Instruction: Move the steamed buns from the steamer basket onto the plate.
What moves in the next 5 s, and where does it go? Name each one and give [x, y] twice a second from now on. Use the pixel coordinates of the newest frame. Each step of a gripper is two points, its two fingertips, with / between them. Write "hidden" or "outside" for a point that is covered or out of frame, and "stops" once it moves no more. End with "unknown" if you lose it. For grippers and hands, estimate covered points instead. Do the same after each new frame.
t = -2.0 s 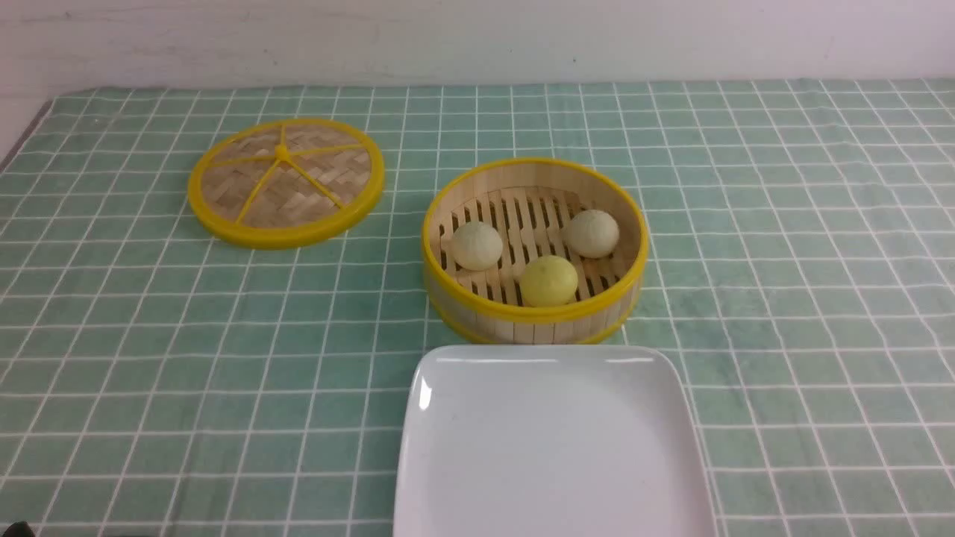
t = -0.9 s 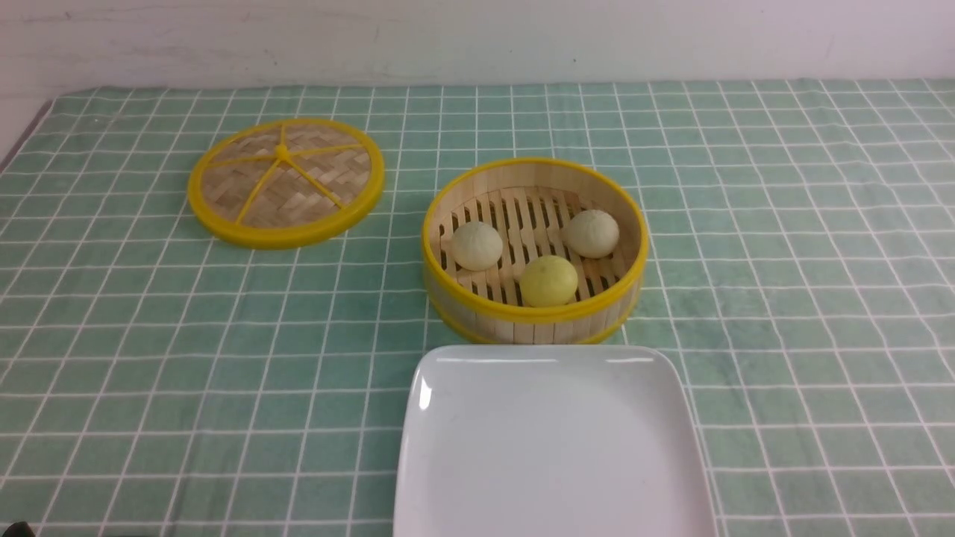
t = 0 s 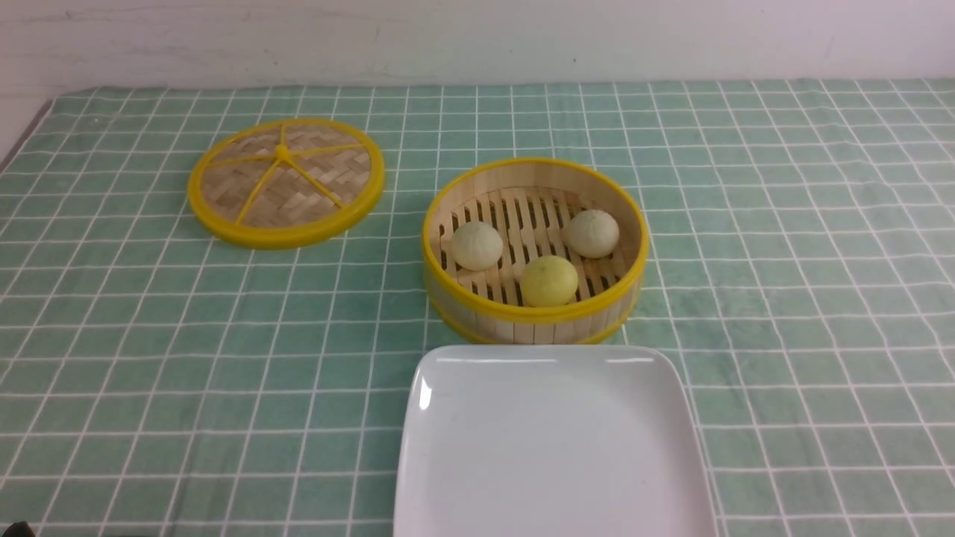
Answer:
robot's left gripper: outside outside outside outside/[3, 469] outside outside outside outside [179, 198]/[217, 206] [222, 256]/[255, 266] [233, 274]/[265, 286]
robot's right gripper: outside outside outside outside outside outside [888, 50]/[903, 38] [871, 39]/[883, 29] [717, 108]/[732, 95] [596, 189]/[610, 174] [587, 233]/[610, 206]

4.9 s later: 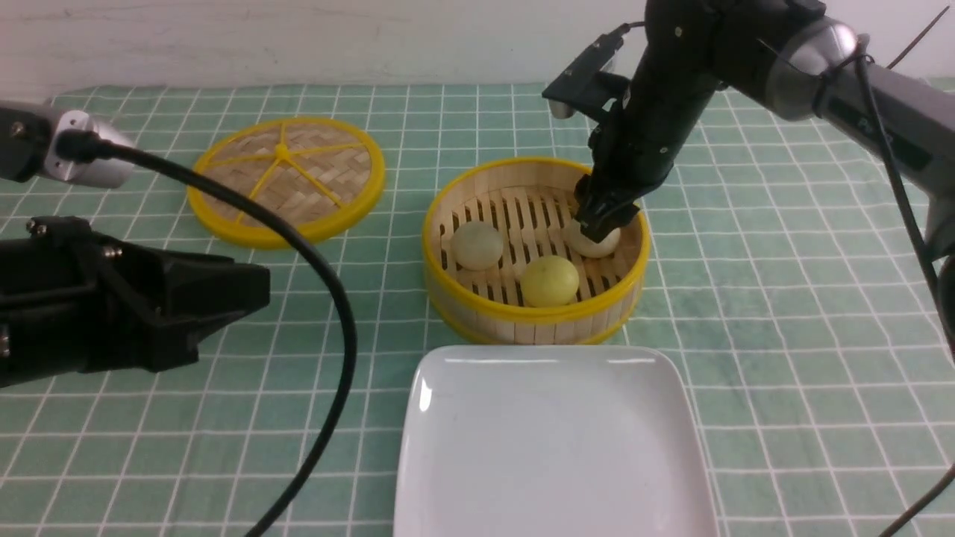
white steamed bun: [592, 233] [595, 233] [601, 228] [625, 27] [695, 301] [640, 373] [639, 397] [633, 424] stops
robot's left gripper: [232, 273]/[263, 284] [241, 286]/[272, 298] [240, 291]/[271, 304] [240, 292]/[271, 305] [240, 292]/[271, 305] [240, 292]/[271, 305] [240, 292]/[271, 305] [239, 293]/[270, 307] [239, 295]/[270, 309] stops
robot's right gripper: [590, 235]/[611, 209] [579, 238]/[602, 211] [593, 216]/[594, 215] [626, 12]/[628, 10] [690, 288]/[692, 287] [633, 370]/[635, 369] [626, 400]/[636, 388] [583, 277]/[616, 245] [553, 236]/[576, 217] [540, 276]/[561, 258] [540, 287]/[556, 274]

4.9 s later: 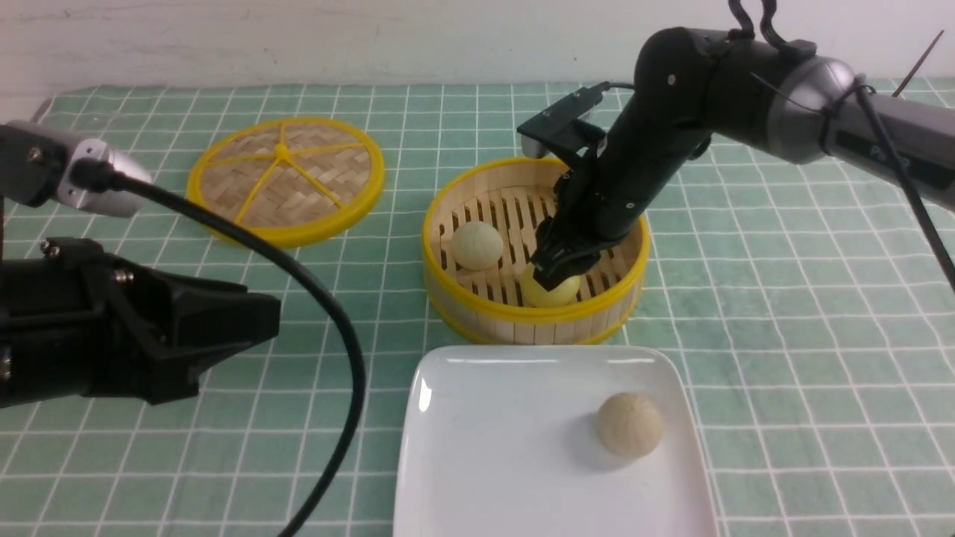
yellow steamed bun: [551, 283] [539, 261] [578, 135] [593, 245] [561, 390] [542, 416] [545, 419] stops
robot's left gripper: [243, 301]/[273, 315] [243, 301]/[273, 315] [237, 294]/[267, 308] [237, 295]/[268, 309] [237, 295]/[268, 309] [237, 296]/[268, 309] [237, 296]/[268, 310] [232, 299]/[263, 313] [225, 278]/[257, 290] [288, 203]/[313, 210] [372, 153]/[395, 167]
robot's right gripper: [540, 283]/[559, 267] [536, 251]/[536, 250] [566, 95]/[568, 94] [622, 245]/[624, 244] [539, 380]/[541, 379] [546, 396]/[547, 395] [543, 410]/[552, 399] [514, 297]/[540, 263] outside outside outside

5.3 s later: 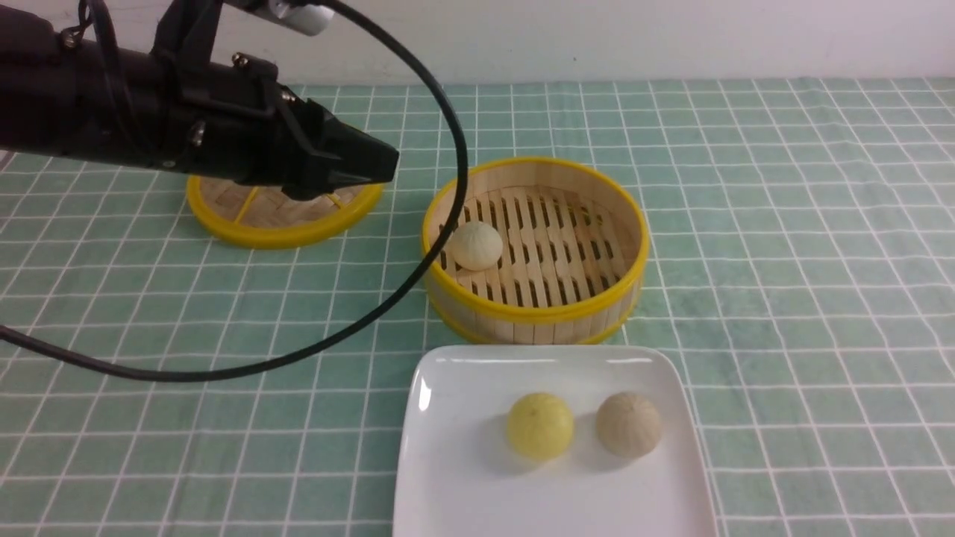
white steamed bun: [476, 246] [476, 246] [476, 246] [476, 246] [476, 246] [475, 245] [473, 244] [455, 178] [429, 90] [437, 227] [444, 365]
robot's left gripper: [370, 150]/[393, 164] [370, 142]/[394, 154] [435, 148]/[461, 166] [439, 201]/[466, 218] [456, 208]/[481, 225] [471, 222]/[496, 239] [475, 233]/[490, 246] [466, 197]/[468, 199] [419, 67]/[422, 70] [428, 348]/[431, 350] [450, 392]/[453, 393]

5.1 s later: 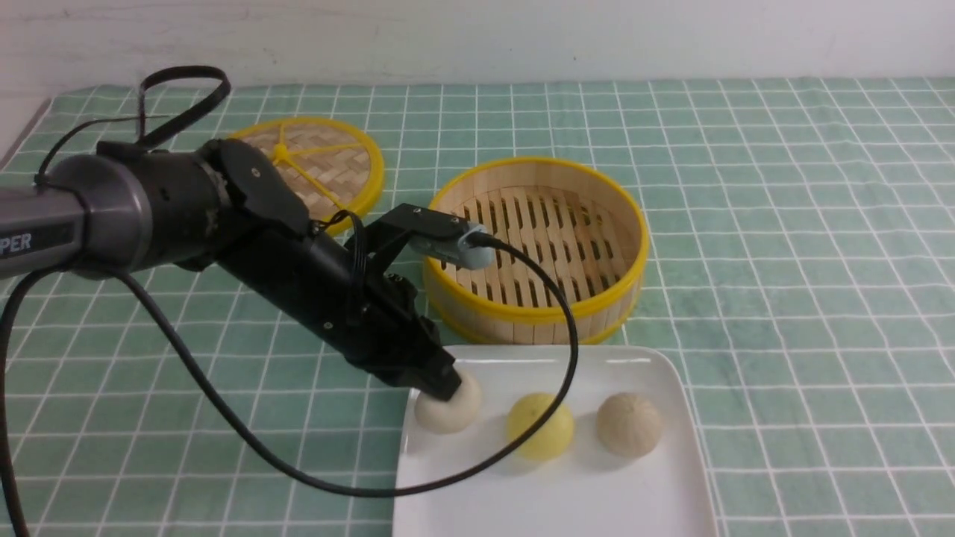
white steamed bun: [446, 401] [450, 430] [445, 448] stops
robot's left gripper: [450, 387]/[452, 388] [443, 390]/[460, 400] [450, 324]/[479, 341] outside outside outside outside outside outside outside outside
robot's right gripper: outside outside outside outside outside outside outside outside outside [917, 356]/[950, 327] outside

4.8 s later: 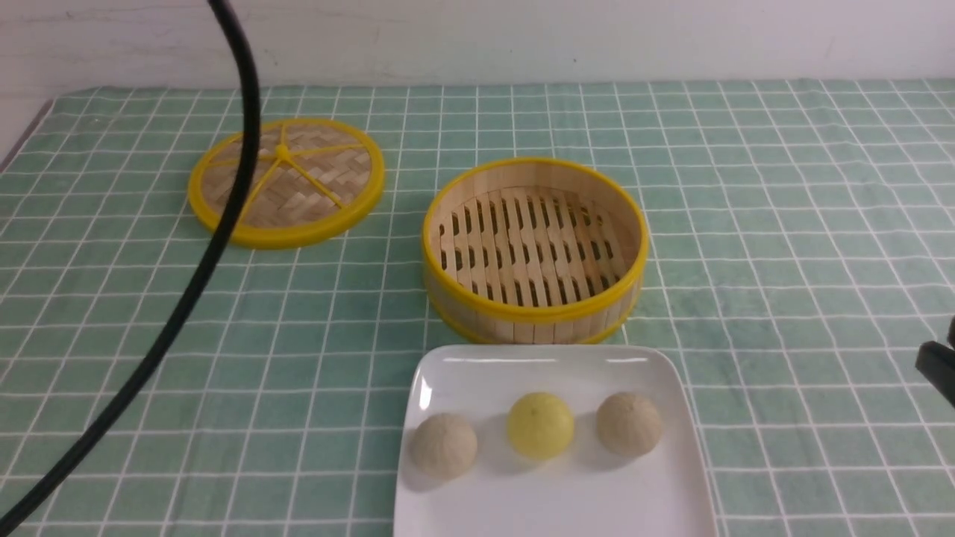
robot's left gripper: outside outside outside outside outside outside outside outside outside outside/[34, 231] outside/[50, 482]
robot's right gripper: [914, 358]/[942, 334] outside outside outside outside [946, 439]/outside [938, 466]/outside [938, 466]/outside outside outside outside

